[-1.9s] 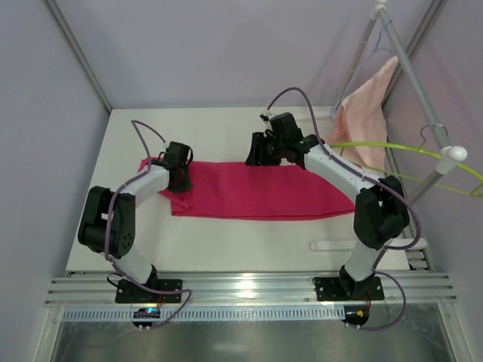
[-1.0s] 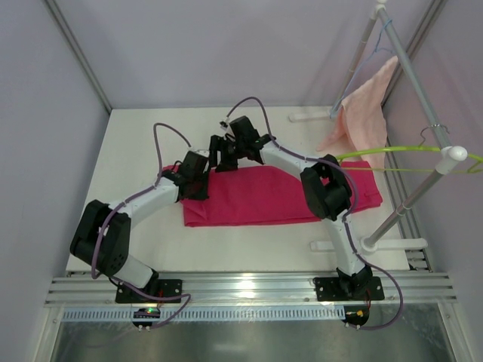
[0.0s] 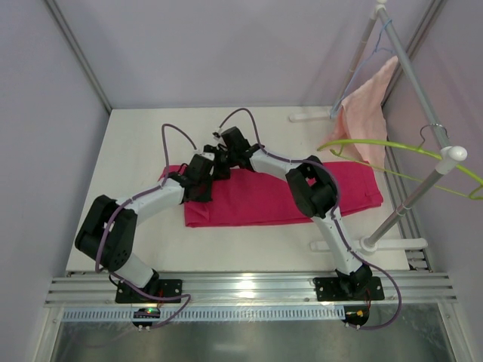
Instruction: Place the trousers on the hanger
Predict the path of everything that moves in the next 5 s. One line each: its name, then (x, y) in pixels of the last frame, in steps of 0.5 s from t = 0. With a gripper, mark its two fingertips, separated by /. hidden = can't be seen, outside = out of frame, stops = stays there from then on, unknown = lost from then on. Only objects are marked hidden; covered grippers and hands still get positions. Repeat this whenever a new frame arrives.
red trousers: (276, 193) (277, 194) (278, 198) (278, 201) (277, 201) (264, 201) (238, 202) (245, 201) (253, 201) (262, 201) (267, 202)
robot's left gripper: (207, 197)/(207, 197) (201, 194)/(211, 194) (185, 175)/(202, 174) (178, 202)/(194, 198) (181, 213)/(195, 208) (175, 202)/(175, 202) (129, 192)/(141, 182) (133, 196)/(150, 186) (143, 202)/(160, 192) (152, 195)/(169, 183) (171, 201)/(189, 191)
robot's right gripper: (196, 178)/(209, 181) (207, 178)/(208, 178) (249, 196)/(250, 196) (252, 201)/(265, 201) (246, 190)/(259, 188) (234, 192)/(235, 192) (203, 187)/(204, 187) (243, 198)/(243, 198) (250, 198)/(251, 198) (263, 185)/(263, 184) (277, 195)/(277, 195)

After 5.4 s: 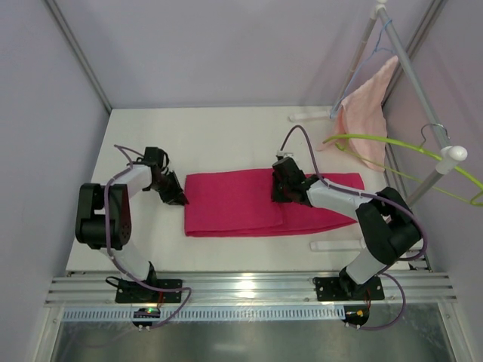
red trousers: (270, 203) (233, 199) (207, 195) stops
robot's left gripper: (186, 203)/(188, 202) (148, 189)/(148, 189) (121, 169)/(139, 159) (158, 186)/(174, 175) (159, 191)/(175, 180) (158, 191)/(174, 179) (160, 182)/(177, 171) (169, 193)/(187, 184) (167, 197)/(186, 188) stops
robot's right gripper: (273, 197)/(277, 197) (263, 192)/(274, 191) (272, 199)/(281, 198) (273, 189)/(282, 189) (284, 180)/(290, 181) (284, 178)/(291, 179) (258, 209)/(265, 207) (246, 209)/(260, 207) (209, 186)/(226, 184) (205, 187)/(217, 185) (208, 185)/(208, 185)

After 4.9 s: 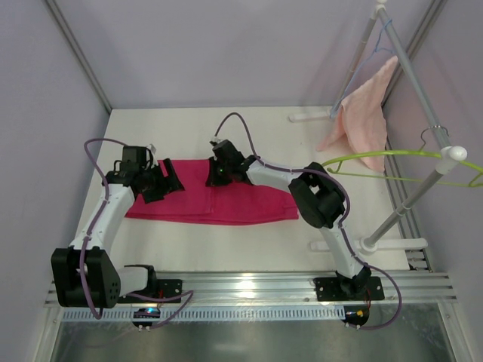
red trousers: (208, 193) (216, 191) (225, 191) (232, 191) (239, 193) (239, 194) (223, 196) (215, 197) (216, 195) (229, 195) (233, 201)
robot's left gripper: (164, 197)/(183, 188) (156, 195)/(176, 187) (149, 197)/(170, 187) (148, 195)/(169, 185) (153, 199)/(172, 188) (167, 198)/(174, 193) (153, 196)/(153, 196) (143, 200)/(144, 199) (130, 188)/(148, 176) (131, 187)/(150, 175) (154, 196)/(169, 184)
robot's right gripper: (208, 186)/(208, 185) (211, 176)/(211, 176) (230, 172)/(231, 172) (261, 176)/(261, 176) (277, 180)/(277, 180) (281, 185)/(282, 185) (259, 191)/(268, 190) (254, 194)/(255, 194) (250, 184)/(251, 184) (265, 180)/(265, 180) (276, 202)/(284, 201)

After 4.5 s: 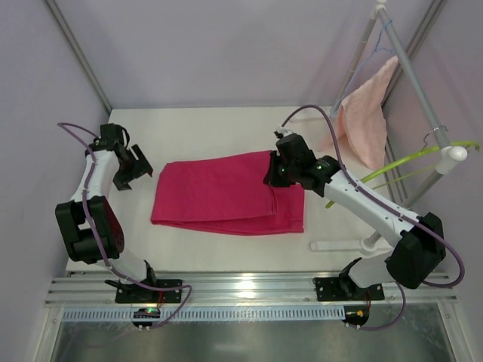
red trousers: (230, 195) (233, 201) (227, 201) (204, 202) (198, 202) (204, 202) (216, 207) (215, 206) (206, 204) (226, 206) (228, 205)
robot's left gripper: (132, 187)/(150, 175) (155, 196)/(170, 184) (165, 194)/(165, 193) (131, 201)/(131, 201) (124, 205)/(129, 202) (112, 201)/(130, 187) (122, 202)/(139, 189) (139, 203)/(154, 190) (131, 199)/(141, 191) (132, 197)/(150, 183) (146, 197)/(163, 184)
robot's right gripper: (267, 180)/(267, 180) (276, 202)/(285, 202) (269, 197)/(284, 196) (244, 199)/(260, 196) (242, 199)/(243, 199) (244, 179)/(244, 179) (276, 208)/(277, 208) (272, 206)/(282, 205) (256, 194)/(256, 194) (288, 208)/(289, 208) (290, 204)/(303, 204)

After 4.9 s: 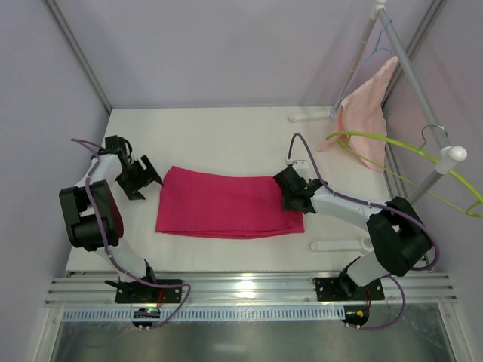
robot's left gripper: (146, 197)/(162, 184) (155, 193)/(169, 180) (132, 190)/(146, 178) (156, 178)/(164, 171) (156, 183)/(166, 175) (185, 180)/(198, 171) (185, 189)/(199, 179) (209, 176)/(216, 172) (211, 183)/(222, 177) (187, 167)/(209, 160) (180, 190)/(204, 184)
robot's right gripper: (290, 205)/(303, 204) (287, 201)/(299, 201) (280, 197)/(289, 197) (280, 190)/(283, 190) (287, 208)/(289, 207) (237, 176)/(241, 175) (235, 191)/(239, 190) (239, 167)/(247, 166) (303, 110)/(320, 117) (347, 131)/(363, 142) (365, 150)/(381, 165)

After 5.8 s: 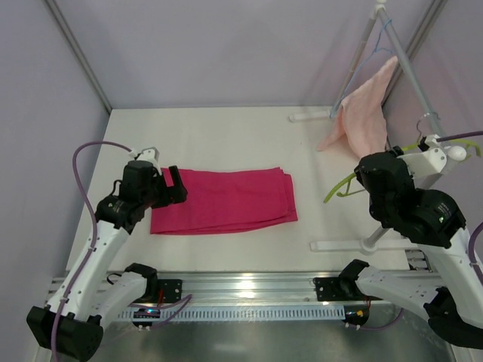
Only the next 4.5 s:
green hanger: (410, 159) (401, 134) (365, 135) (319, 153) (269, 169) (238, 166) (229, 180) (225, 191) stops
robot's left gripper: (160, 196)/(186, 191) (160, 197)/(186, 192) (159, 198)/(185, 192) (157, 198)/(184, 193) (170, 188)/(194, 184) (185, 169)/(205, 164) (197, 165)/(214, 158) (208, 170)/(223, 164) (219, 170)/(233, 164) (224, 168)/(239, 162)
robot's right gripper: (365, 158)/(369, 162) (361, 146)/(362, 146) (338, 146)/(339, 147) (300, 166)/(301, 166) (259, 183)/(260, 183) (231, 179)/(232, 179) (220, 192)/(221, 192) (220, 201)/(224, 200) (228, 201)/(238, 197) (220, 202)/(233, 196)

